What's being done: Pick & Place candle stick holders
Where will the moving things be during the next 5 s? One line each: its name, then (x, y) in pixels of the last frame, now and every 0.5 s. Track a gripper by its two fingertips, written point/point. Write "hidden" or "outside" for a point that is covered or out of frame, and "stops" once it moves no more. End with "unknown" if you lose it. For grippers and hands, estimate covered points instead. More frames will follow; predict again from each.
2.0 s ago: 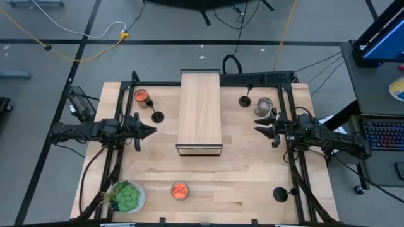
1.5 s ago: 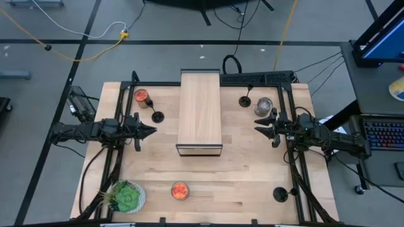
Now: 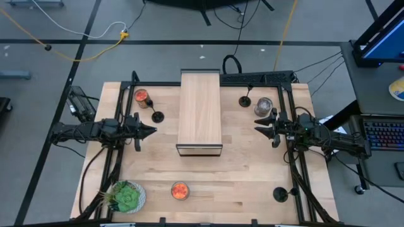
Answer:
robot's left gripper: (157, 129)/(157, 130) (157, 127)/(157, 128) (141, 102)/(140, 102) (139, 92)/(140, 92) (130, 86)/(131, 86) (125, 87)/(126, 87) (125, 89)/(126, 89) (129, 90)/(136, 88) (132, 91)/(142, 87) (133, 92)/(143, 89) (132, 101)/(142, 97)

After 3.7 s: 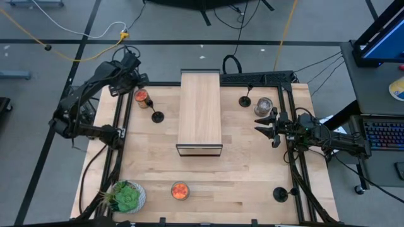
robot's left gripper: (131, 91)/(140, 88) (131, 91)/(141, 88) (135, 96)/(145, 92) (131, 103)/(140, 98) (131, 102)/(139, 97) (128, 104)/(137, 98) (129, 103)/(138, 97) (131, 103)/(137, 99) (132, 100)/(133, 100) (132, 99)/(133, 99) (130, 94)/(130, 94)

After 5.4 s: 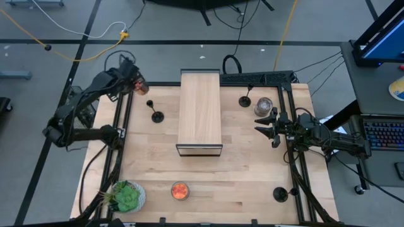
glass jar with orange candle: (140, 86) (148, 71) (169, 66) (181, 74) (190, 81) stops
robot's left gripper: (130, 86)/(130, 86) (139, 72)/(139, 72) (159, 64)/(159, 64) (176, 68)/(176, 68) (180, 76)/(180, 76) (182, 75)/(182, 75) (181, 73)/(181, 73) (180, 73)/(180, 73) (181, 72)/(181, 72) (181, 72)/(181, 72) (182, 69)/(184, 69)

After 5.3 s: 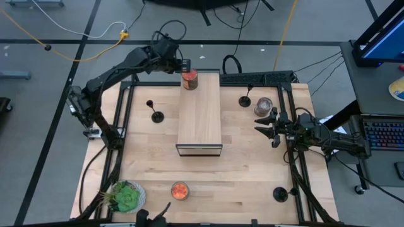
robot's left gripper: (179, 66)/(182, 66) (179, 72)/(181, 74) (178, 77)/(180, 79) (178, 78)/(180, 80) (168, 87)/(170, 88) (148, 96)/(149, 98) (139, 102)/(140, 104) stops
robot's right gripper: (255, 127)/(255, 122) (255, 127)/(255, 122) (255, 127)/(255, 122) (257, 117)/(258, 113) (266, 104)/(267, 100) (268, 99)/(270, 95) (264, 90)/(269, 87) (270, 96)/(276, 96) (273, 97)/(279, 99) (269, 93)/(275, 95) (270, 91)/(277, 94)

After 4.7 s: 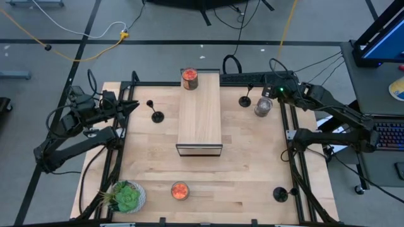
robot's right gripper: (270, 91)/(275, 93) (268, 95)/(276, 98) (266, 101)/(276, 104) (266, 103)/(276, 106) (265, 102)/(275, 107) (267, 104)/(274, 108) (268, 103)/(274, 106) (268, 103)/(274, 107) (268, 104)/(274, 107) (269, 105)/(271, 107) (269, 106)/(269, 106)

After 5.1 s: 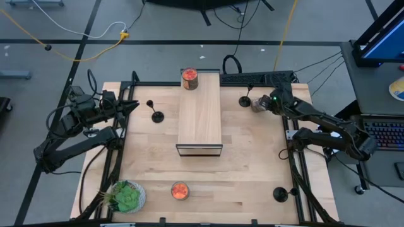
silvery glass candle holder: (261, 105) (263, 102) (265, 85) (264, 71) (241, 70) (225, 74) (217, 76) (214, 76) stops
robot's right gripper: (269, 106)/(269, 106) (270, 102)/(270, 102) (275, 90)/(275, 90) (275, 71)/(275, 71) (250, 67)/(250, 67) (235, 71)/(235, 71) (226, 72)/(226, 72) (223, 73)/(223, 73) (222, 72)/(222, 72) stops

